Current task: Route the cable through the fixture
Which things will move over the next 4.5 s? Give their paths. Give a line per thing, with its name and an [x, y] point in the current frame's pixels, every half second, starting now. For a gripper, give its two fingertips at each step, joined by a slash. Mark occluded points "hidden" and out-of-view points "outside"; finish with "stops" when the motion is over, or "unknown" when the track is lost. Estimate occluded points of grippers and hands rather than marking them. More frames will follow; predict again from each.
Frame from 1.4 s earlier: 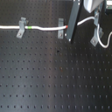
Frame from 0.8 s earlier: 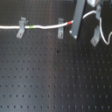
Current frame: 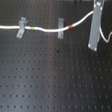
white cable with tape marks: [70, 27] [67, 26] [66, 24] [67, 21] [68, 17] [68, 19] [67, 23] [66, 23] [65, 25] [65, 29]
robot gripper: [97, 19]/[97, 16] [95, 17]/[95, 14] [94, 14]/[94, 12] [95, 10]/[96, 8] [97, 6]/[97, 4] [96, 6]/[97, 4] [94, 9]/[94, 7] [93, 13]/[93, 10] [92, 15]/[92, 12] [90, 16]/[90, 14]

